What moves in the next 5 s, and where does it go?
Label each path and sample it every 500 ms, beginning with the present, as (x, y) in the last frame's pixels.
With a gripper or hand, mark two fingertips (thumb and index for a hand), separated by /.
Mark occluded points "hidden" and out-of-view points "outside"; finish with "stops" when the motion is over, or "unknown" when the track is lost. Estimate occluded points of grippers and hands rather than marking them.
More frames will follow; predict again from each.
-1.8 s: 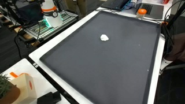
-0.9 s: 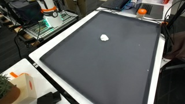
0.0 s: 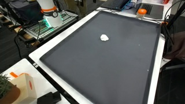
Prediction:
gripper: (82, 7)/(94, 3) (88, 11)/(99, 8) (97, 12)/(108, 7) (104, 15)/(114, 11) (105, 19)/(114, 15) (105, 20)/(115, 17) (107, 23)/(115, 19) (108, 30)/(115, 25) (107, 33)/(114, 29) (107, 33)/(115, 29) (107, 36)/(115, 32)

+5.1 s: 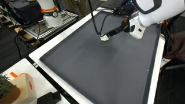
gripper: (107, 36)/(115, 32) (107, 37)/(115, 33) (105, 38)/(112, 34) (105, 38)/(112, 34) (107, 39)/(114, 35) (108, 40)/(116, 35) (110, 39)/(118, 33) (106, 35)/(114, 30) (104, 33)/(112, 28) (103, 36)/(110, 31) (102, 34)/(110, 30)

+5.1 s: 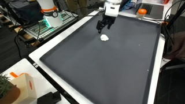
gripper: (100, 33)/(108, 29) (99, 33)/(107, 29) (97, 33)/(106, 29) (94, 34)/(102, 29) (95, 35)/(102, 29) (102, 32)/(108, 26) (104, 33)/(109, 26) (104, 30)/(107, 24) (105, 32)/(108, 26) (104, 34)/(109, 28) (104, 34)/(109, 28)

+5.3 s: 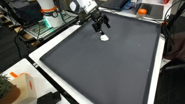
wooden roller: hidden hidden hidden hidden hidden hidden hidden hidden (95, 11) (100, 17) (101, 15)
human hand: outside outside outside outside outside outside outside outside (95, 9)/(97, 12) (99, 15)/(101, 18) (100, 12)/(102, 14)
gripper: (104, 34)/(110, 28) (105, 28)/(110, 21) (98, 20)/(105, 14) outside (98, 3)/outside (96, 3)/outside (94, 2)/outside (95, 2)/outside stops

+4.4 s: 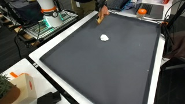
wooden roller: (100, 18) (101, 15) (101, 14) (102, 13) (101, 14) (100, 14) (99, 14) (98, 14) (96, 15) (89, 13) (92, 15)
human hand: (99, 15)/(101, 18) (100, 13)/(102, 15) (101, 12)/(102, 14) (101, 11)/(103, 13) (100, 12)/(101, 14) (104, 2)/(107, 2) outside outside outside outside outside
gripper: (96, 1)/outside (96, 1)/outside (96, 1)/outside (96, 1)/outside (98, 1)/outside (98, 2)/outside (98, 2)/outside (99, 2)/(103, 0) (92, 0)/outside outside outside

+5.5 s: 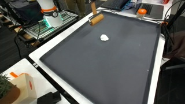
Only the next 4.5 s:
wooden roller: (95, 16) (96, 19) (98, 24) (100, 28) (102, 31) (103, 32) (102, 32) (100, 32) (102, 31) (105, 30)
gripper: (89, 1)/outside (90, 4)/(94, 2) (92, 10)/(97, 8) (95, 15)/(99, 13) (98, 18)/(102, 16) (100, 19)/(104, 17) (99, 19)/(103, 17) (98, 21)/(101, 19) (101, 18)/(104, 16) (104, 18)/(106, 16)

